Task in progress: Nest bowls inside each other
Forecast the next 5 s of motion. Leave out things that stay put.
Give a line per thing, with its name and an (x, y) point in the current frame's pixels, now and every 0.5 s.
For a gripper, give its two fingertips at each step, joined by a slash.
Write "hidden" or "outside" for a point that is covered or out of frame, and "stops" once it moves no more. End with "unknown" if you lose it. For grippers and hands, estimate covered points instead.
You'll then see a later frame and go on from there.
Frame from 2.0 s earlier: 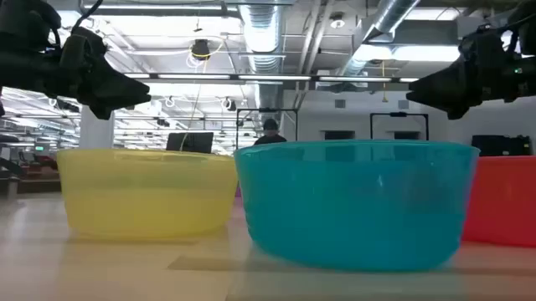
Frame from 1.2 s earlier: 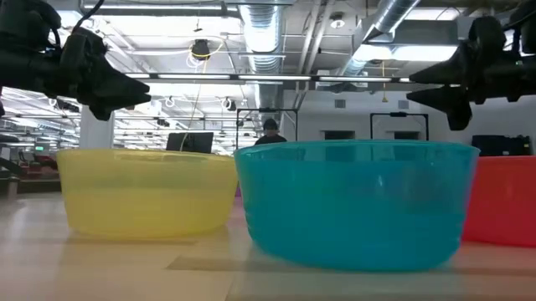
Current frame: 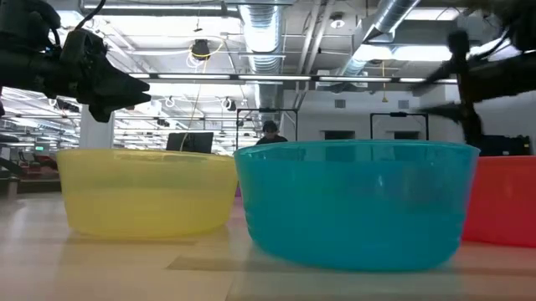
pink plastic bowl: hidden hidden hidden hidden hidden hidden hidden (303, 129) (297, 156) hidden hidden
robot's left gripper: (151, 98)/(150, 90) (151, 100)/(152, 91) (151, 101)/(151, 91) (151, 101)/(151, 92) (150, 101)/(151, 92) (150, 101)/(151, 92) (150, 101)/(151, 91) (150, 101)/(151, 92) (151, 101)/(151, 91) (151, 101)/(151, 91) (149, 92)/(146, 76)
robot's right gripper: (405, 96)/(412, 116) (396, 143)/(417, 151) (385, 171)/(408, 177) (392, 181)/(411, 184) (392, 182)/(409, 185) (394, 182)/(403, 184) (379, 160)/(379, 160) (335, 132)/(335, 133) (318, 148)/(322, 149) (301, 136)/(319, 142) (267, 126)/(285, 136)

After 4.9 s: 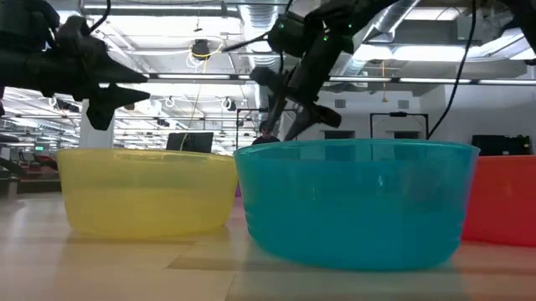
purple plastic bowl: (224, 180) (224, 180) (224, 180) (224, 180) (224, 180) (224, 180) (224, 180) (224, 180) (224, 180) (245, 126) (275, 89)
robot's left gripper: (150, 96)/(147, 82) (151, 103)/(153, 88) (155, 117)/(155, 112) (184, 154)/(173, 157) (203, 157)/(190, 162) (206, 179)/(197, 183) (212, 156)/(212, 156) (212, 161)/(203, 165) (213, 181)/(208, 183) (229, 130)/(229, 130) (262, 65)/(262, 65)
robot's right gripper: (266, 132)/(284, 142) (279, 125)/(297, 133) (291, 129)/(309, 135) (319, 91)/(337, 97) (366, 103)/(385, 109) (368, 100)/(387, 107) (371, 102)/(390, 108) (370, 102)/(389, 108) (370, 102)/(390, 109) (375, 106)/(394, 111) (385, 112)/(401, 116)

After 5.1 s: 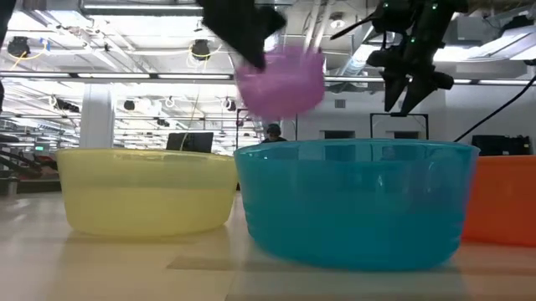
purple plastic bowl: (281, 84) (290, 135) (289, 170) hidden hidden hidden hidden hidden hidden hidden hidden
yellow plastic bowl: (147, 192) (147, 192) (147, 192) (147, 192) (147, 192) (151, 188) (158, 175) (164, 186) (167, 188) (183, 158) (266, 107)
robot's left gripper: (257, 80)/(257, 80) (269, 133)/(269, 133) (272, 160)/(272, 160) (255, 149)/(243, 151) (172, 109)/(157, 103) (161, 146)/(139, 141) (170, 184)/(152, 183) (208, 148)/(199, 145) (189, 186)/(177, 189) (227, 118)/(227, 118) (273, 117)/(273, 117)
robot's right gripper: (386, 111)/(402, 115) (391, 94)/(408, 101) (390, 91)/(407, 99) (391, 94)/(408, 100) (393, 91)/(410, 98) (385, 84)/(403, 93) (386, 84)/(404, 93) (389, 86)/(406, 94) (389, 87)/(406, 94) (395, 89)/(413, 96) (401, 91)/(418, 97)

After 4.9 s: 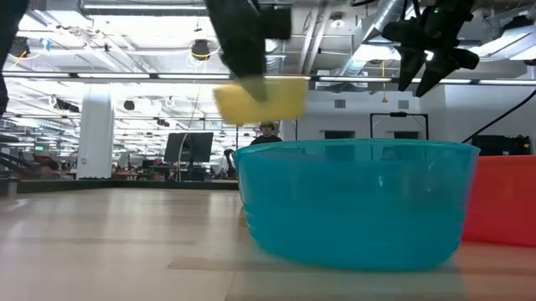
yellow plastic bowl: (261, 101) (284, 130) (293, 127) (301, 123) (297, 128) (286, 136) (281, 159) (279, 168) stops
teal plastic bowl: (356, 203) (356, 203) (356, 203) (356, 203) (356, 203) (356, 203) (356, 203) (356, 203) (356, 203) (375, 205) (369, 199)
robot's left gripper: (267, 106)/(267, 106) (285, 143)/(285, 143) (284, 153)/(284, 152) (316, 114)/(315, 111) (310, 63)/(307, 57) (315, 70)/(314, 64) (315, 106)/(314, 99) (332, 82)/(332, 75) (286, 86)/(278, 71) (295, 135)/(301, 111) (291, 178)/(300, 165)
robot's right gripper: (400, 92)/(418, 97) (405, 89)/(422, 94) (391, 51)/(403, 69) outside/(444, 22) outside/(490, 16) (489, 8)/(493, 52) (483, 20)/(492, 60) (483, 23)/(493, 62) (467, 34)/(483, 69) (471, 31)/(478, 66) (512, 9)/(506, 54)

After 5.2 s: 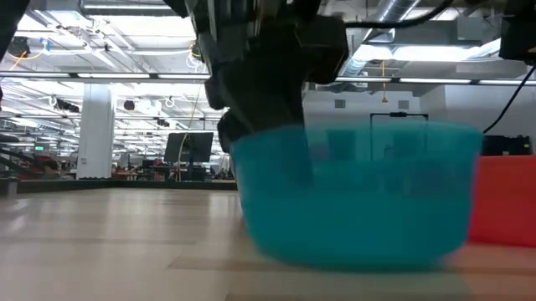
yellow plastic bowl: (281, 168) hidden (298, 168) (298, 168) (298, 168) (298, 168) (298, 168) (298, 168) (298, 168) (298, 168) (291, 168)
teal plastic bowl: (357, 194) (300, 191) (309, 93) (299, 111) (293, 122) (299, 136) (298, 159) (298, 160) (298, 160) (298, 160) (291, 160)
red plastic bowl: (501, 200) (501, 200) (501, 200) (501, 200) (501, 200) (501, 200) (501, 200) (501, 200) (501, 200) (486, 181) (420, 119)
robot's left gripper: (287, 200)/(297, 188) (291, 186)/(291, 185) (302, 107)/(302, 107) (295, 123)/(295, 123) (293, 142)/(293, 142) (294, 140)/(294, 140) (295, 131)/(299, 123) (323, 31)/(328, 12) outside (215, 50)/(217, 41) (137, 105)/(136, 95)
robot's right gripper: (514, 11)/(506, 55) (508, 35)/(504, 71) (491, 42)/(489, 75) (477, 45)/(477, 75) (457, 48)/(462, 77) (458, 47)/(462, 77) (463, 47)/(467, 77) (511, 114)/(509, 140) (524, 187)/(519, 207) (456, 181)/(458, 186) (424, 160)/(424, 160)

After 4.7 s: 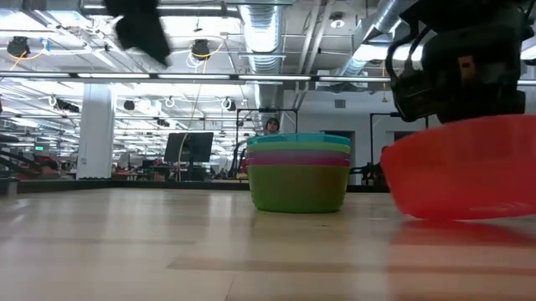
pink plastic bowl: (298, 182) (286, 181) stops
purple plastic bowl: (298, 176) (286, 175) stops
yellow plastic bowl: (298, 168) (286, 168) stops
teal plastic bowl: (298, 160) (286, 161) stops
red plastic bowl: (476, 168) (384, 86) (322, 80) (281, 59) (266, 46) (265, 48) (275, 80) (284, 113) (284, 133) (282, 147) (282, 153)
green plastic bowl: (298, 188) (286, 188) stops
robot's left gripper: (174, 65)/(176, 53) (147, 100)/(147, 90) (171, 43)/(173, 31) (144, 21)/(142, 2) outside outside (139, 81)/(121, 67) (150, 106)/(146, 98) stops
robot's right gripper: (461, 185)/(461, 185) (394, 121)/(394, 121) (341, 105)/(342, 105) (302, 87)/(302, 87) (288, 74)/(288, 75) (286, 75)/(287, 76) (305, 92)/(305, 93) (308, 126)/(309, 127) (315, 132)/(317, 133) (302, 123)/(312, 128) (287, 5)/(295, 17)

